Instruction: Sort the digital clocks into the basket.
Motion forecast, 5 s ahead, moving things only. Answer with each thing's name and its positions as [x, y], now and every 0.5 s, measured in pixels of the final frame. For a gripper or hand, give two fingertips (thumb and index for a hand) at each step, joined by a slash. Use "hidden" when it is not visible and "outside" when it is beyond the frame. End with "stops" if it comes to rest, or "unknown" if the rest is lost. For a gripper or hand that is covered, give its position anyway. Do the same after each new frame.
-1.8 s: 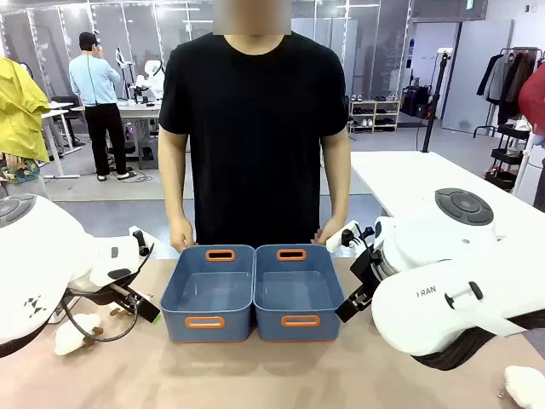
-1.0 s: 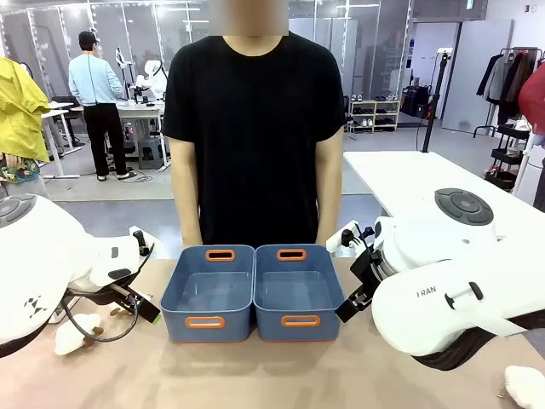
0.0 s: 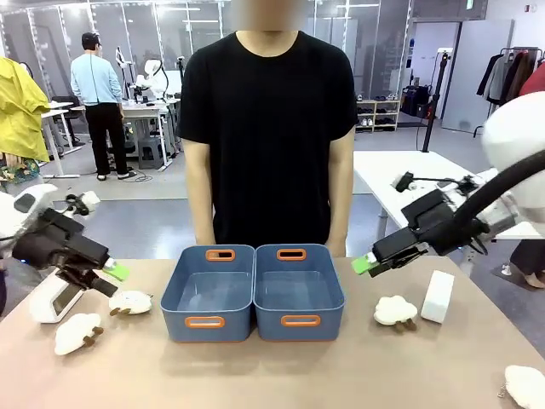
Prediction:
white plush keychain: [526, 388] [526, 388] [526, 388] [526, 388] [526, 388] [462, 358] [342, 306] [292, 284] stops
hand on the left: [211, 255]/[206, 265] [213, 254]/[207, 265] [214, 254]/[209, 264] [216, 252]/[211, 263] [221, 249]/[215, 259] [223, 247]/[217, 257] [220, 248]/[214, 258] [212, 249]/[206, 259] [203, 252]/[198, 262] [215, 252]/[210, 262] [235, 251]/[229, 261]
hand on the right: [329, 251]/[333, 262] [329, 251]/[334, 262] [329, 250]/[334, 260] [349, 259]/[358, 270] [452, 332]/[489, 345] [439, 338]/[479, 355] [333, 290]/[349, 308] [297, 259]/[301, 273] [316, 245]/[320, 254] [332, 245]/[336, 251] [341, 251]/[345, 258]
robot's left gripper: [130, 281]/[118, 293] [73, 253]/[84, 277] outside outside outside outside outside outside [1, 248]/outside [39, 266]/[1, 281] [59, 284]/[21, 294]
robot's right gripper: [368, 274]/[353, 270] [404, 279]/[410, 254] [513, 302]/[524, 267] outside outside stops

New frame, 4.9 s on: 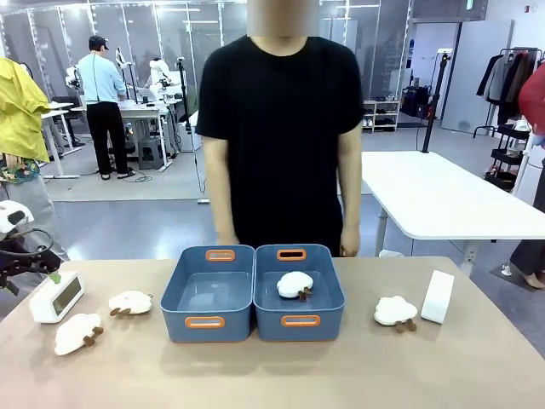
white digital clock: [57, 297] [57, 297] [57, 297] [52, 293] [38, 286] [46, 290] [46, 290] [46, 288] [46, 286] [90, 275] [160, 278]
white plush keychain: [130, 303] [130, 303] [130, 303] [133, 301] [149, 280] [179, 242] [240, 283] [290, 315] stops
hand on the left: [236, 251]/[230, 262] [231, 249]/[224, 259] [203, 251]/[194, 262] [157, 261]/[143, 277] [167, 273]/[153, 289] [187, 231]/[172, 246] [241, 233]/[233, 247] [276, 236]/[273, 249] [236, 243]/[228, 252] [214, 249]/[208, 259] [212, 251]/[206, 260]
hand on the right: [342, 251]/[347, 257] [334, 251]/[339, 259] [314, 249]/[319, 259] [289, 247]/[293, 257] [308, 246]/[312, 256] [322, 248]/[327, 258] [334, 251]/[339, 258] [342, 253]/[347, 259] [337, 254]/[342, 261] [319, 246]/[326, 256] [316, 245]/[323, 255]
robot's left gripper: [56, 281]/[18, 292] [67, 298]/[29, 302] [68, 304]/[42, 305] [64, 302]/[44, 303] [48, 295]/[26, 296] [56, 300]/[35, 301] [56, 299]/[35, 300] [56, 299]/[35, 300] [55, 295]/[35, 296] [88, 274]/[66, 277] [170, 288]/[149, 290]

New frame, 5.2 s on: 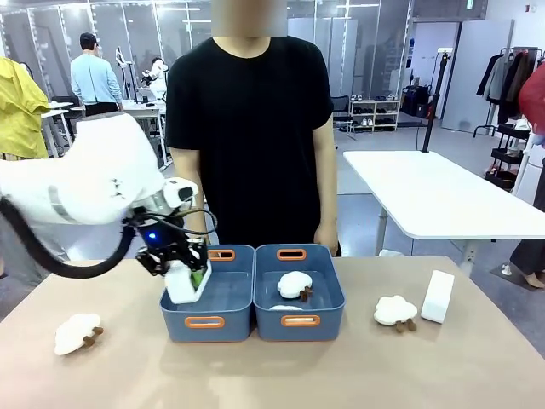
white digital clock: [188, 277] [209, 274] [209, 275] [209, 284] stops
white plush keychain: [396, 312] [396, 312] [396, 312] [396, 312] [396, 312] [396, 312] [379, 281] [358, 242] [344, 241] [334, 265] [323, 289]
hand on the left: [210, 251]/[204, 260] [234, 248]/[227, 258] [251, 247]/[242, 256] [245, 244]/[237, 254] [227, 243]/[220, 253] [215, 244]/[209, 253] [215, 245]/[208, 254] [217, 246]/[210, 256] [224, 248]/[217, 257] [235, 249]/[228, 258] [245, 250]/[238, 259]
hand on the right: [316, 245]/[323, 255] [329, 249]/[335, 258] [343, 254]/[348, 261] [342, 252]/[347, 260] [330, 252]/[337, 264] [355, 283]/[372, 300] [354, 267]/[364, 281] [348, 239]/[346, 249] [347, 229]/[342, 238] [349, 233]/[348, 240] [352, 236]/[354, 243]
robot's left gripper: [196, 283]/[175, 285] [220, 281]/[201, 282] [222, 278]/[196, 279] [227, 274]/[193, 275] [226, 274]/[193, 275] [224, 267]/[190, 270] [171, 231]/[143, 244] [47, 241]/[43, 259] outside outside outside
robot's right gripper: outside outside outside outside outside outside outside outside outside [519, 272]/[480, 234] [492, 279]/[452, 252]

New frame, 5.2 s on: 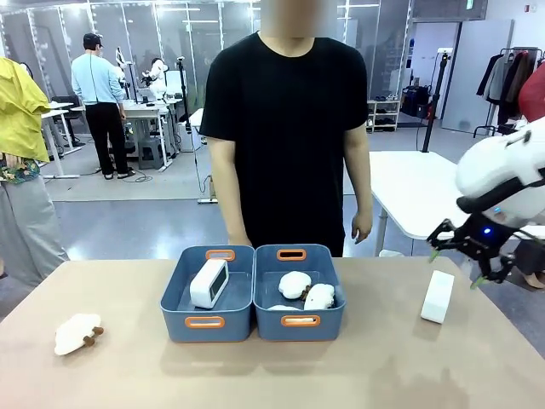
white digital clock: [438, 297] [438, 297] [437, 297] [433, 297] [418, 296] [390, 288] [362, 279] [337, 268] [536, 230] [543, 218] [538, 223]
white plush keychain: [78, 333] [78, 333] [78, 333] [78, 333] [80, 333] [90, 330] [100, 327] [192, 241] [295, 297] stops
hand on the left: [250, 251]/[243, 260] [229, 251]/[223, 260] [213, 251]/[208, 260] [211, 247]/[204, 257] [188, 252]/[176, 260] [152, 291]/[136, 301] [117, 330]/[95, 343] [200, 235]/[193, 262] [319, 299]/[301, 309] [309, 270]/[290, 278] [255, 241]/[246, 249]
hand on the right: [353, 237]/[356, 244] [343, 242]/[345, 249] [334, 247]/[336, 254] [338, 253]/[344, 259] [356, 254]/[361, 260] [332, 247]/[337, 255] [309, 241]/[314, 251] [317, 237]/[320, 247] [336, 250]/[340, 256] [352, 250]/[353, 256] [335, 252]/[341, 258]
robot's right gripper: [469, 289]/[430, 264] [460, 311]/[420, 294] [443, 312]/[435, 309] [447, 306]/[426, 297] [435, 305]/[413, 295] [387, 293]/[367, 285] [380, 292]/[361, 284] [361, 281]/[345, 273] outside outside outside

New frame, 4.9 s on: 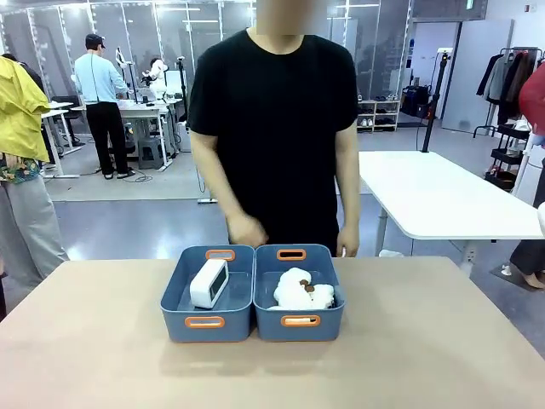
white digital clock: [543, 220] [515, 237] [389, 232] [285, 234] [249, 255] [233, 263] [230, 270] [236, 278] [236, 292] stops
hand on the left: [266, 239]/[255, 248] [214, 245]/[207, 254] [204, 246]/[197, 256] [212, 247]/[205, 256] [233, 247]/[227, 256] [244, 243]/[238, 253] [234, 245]/[227, 254] [218, 246]/[211, 256] stops
hand on the right: [339, 254]/[345, 259] [318, 245]/[326, 253] [316, 243]/[323, 253] [321, 245]/[327, 255] [328, 249]/[333, 258] [343, 254]/[348, 260] [330, 251]/[336, 260] [316, 248]/[323, 257] [311, 246]/[318, 256] stops
robot's right gripper: outside outside [383, 239]/[366, 224] [290, 244]/[270, 234] [260, 260]/[240, 252] [243, 268]/[223, 261] [239, 276]/[219, 269] [247, 284]/[227, 278] [256, 284]/[221, 274] stops

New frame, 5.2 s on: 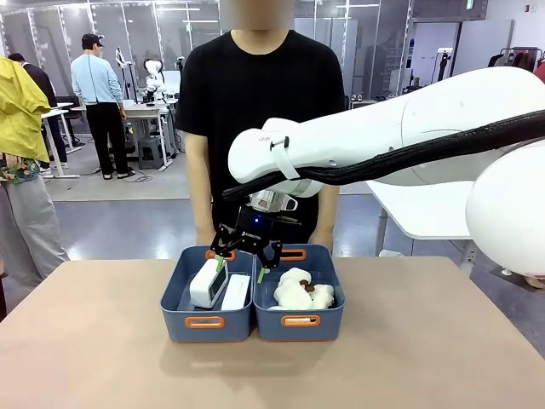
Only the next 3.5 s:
robot's right gripper: [256, 282]/[219, 271] [256, 282]/[219, 271] [269, 260]/[231, 242] [320, 263]/[295, 229] [401, 266]/[390, 220] [519, 274]/[527, 220] [543, 279]/outside [543, 280]/outside

